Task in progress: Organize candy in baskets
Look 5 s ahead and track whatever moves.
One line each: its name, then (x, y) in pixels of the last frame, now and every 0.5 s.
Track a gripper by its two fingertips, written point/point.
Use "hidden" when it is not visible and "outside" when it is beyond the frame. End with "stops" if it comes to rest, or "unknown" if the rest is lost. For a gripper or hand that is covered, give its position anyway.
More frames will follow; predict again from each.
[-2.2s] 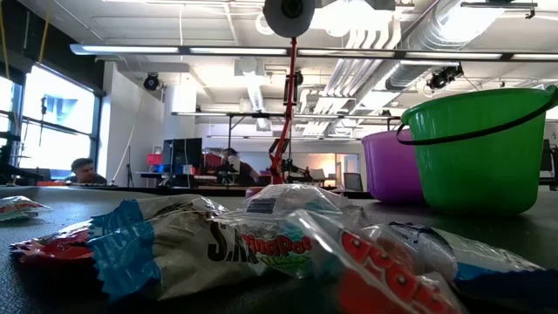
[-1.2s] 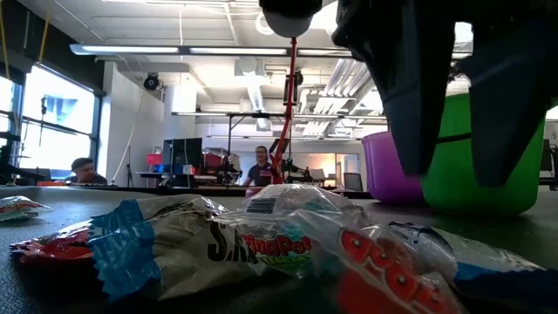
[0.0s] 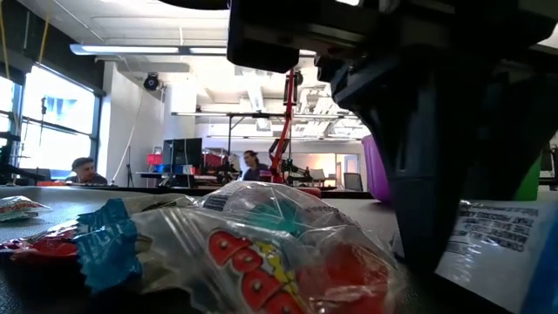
white and blue snack packet: (495, 253) (407, 87) (349, 22) (323, 13) hidden (469, 39) hidden hidden hidden hidden hidden
left gripper: outside outside outside outside outside outside outside outside outside (17, 54)/(51, 63) (0, 140)/(7, 140)
right gripper: (423, 273)/(475, 260) (371, 112)/(405, 102) (326, 50)/(351, 41) (304, 30)/(323, 24) outside (452, 51)/(462, 45) (469, 69)/(480, 71) outside outside outside outside

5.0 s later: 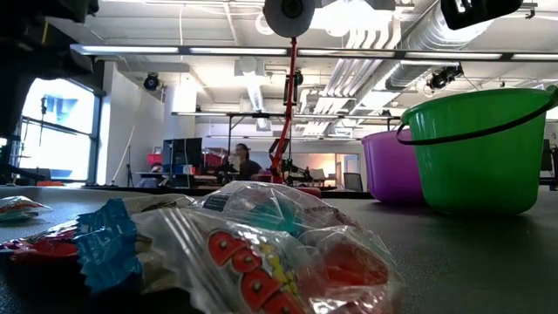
wrapped teal Ring Pop: (16, 208) (19, 208) (23, 209) (26, 210) (30, 210) (80, 163) (161, 84) (242, 5) (253, 8) (257, 8) (261, 7)
left gripper: (0, 140)/(7, 140) (1, 167)/(18, 164) (1, 195)/(30, 188) (2, 223)/(41, 212) (9, 218)/(34, 210) (65, 167)/(83, 162) (154, 86)/(168, 84) (242, 4)/(253, 6) (248, 7)/(260, 9) (251, 6)/(263, 8) (255, 3)/(266, 4)
right gripper: outside outside outside (399, 6)/(420, 3) (392, 10)/(412, 4) outside outside outside outside outside (281, 2)/(286, 0)

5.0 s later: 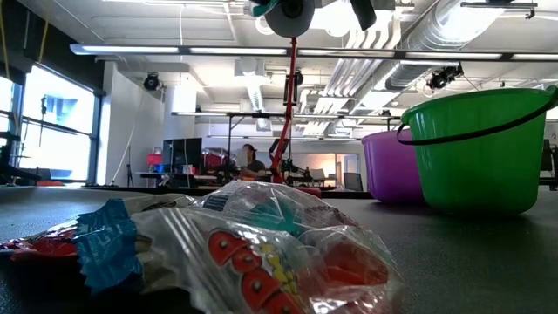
wrapped teal Ring Pop: (261, 7) (261, 8) (271, 15) (295, 22) (376, 52) hidden hidden hidden hidden hidden hidden
right gripper: (281, 2)/(286, 0) (276, 3)/(282, 0) (283, 9)/(289, 9) (304, 15)/(309, 17) (378, 42)/(383, 45) (408, 71)/(415, 73) (396, 62)/(410, 63) (379, 37)/(403, 35) (362, 12)/(396, 7) outside outside

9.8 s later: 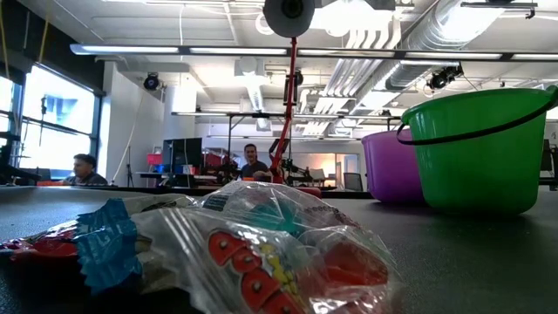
right gripper: outside outside outside (407, 60)/(414, 64) (398, 51)/(405, 60) (389, 43)/(395, 56) (389, 25)/(396, 42) (402, 5)/(412, 17) outside outside outside

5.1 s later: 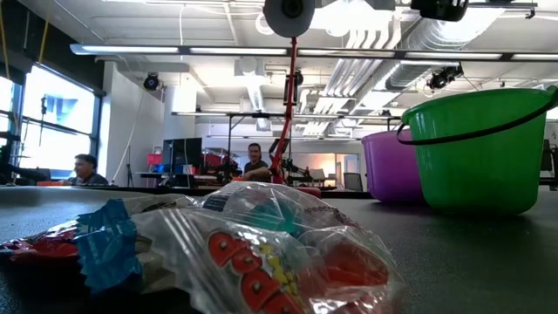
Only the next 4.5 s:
white and blue snack packet: hidden hidden hidden hidden hidden (6, 147) (101, 153) (221, 161) (340, 169) (477, 225)
right gripper: outside (405, 0)/(408, 5) (401, 0)/(403, 6) outside outside outside outside outside outside (390, 25)/(395, 47)

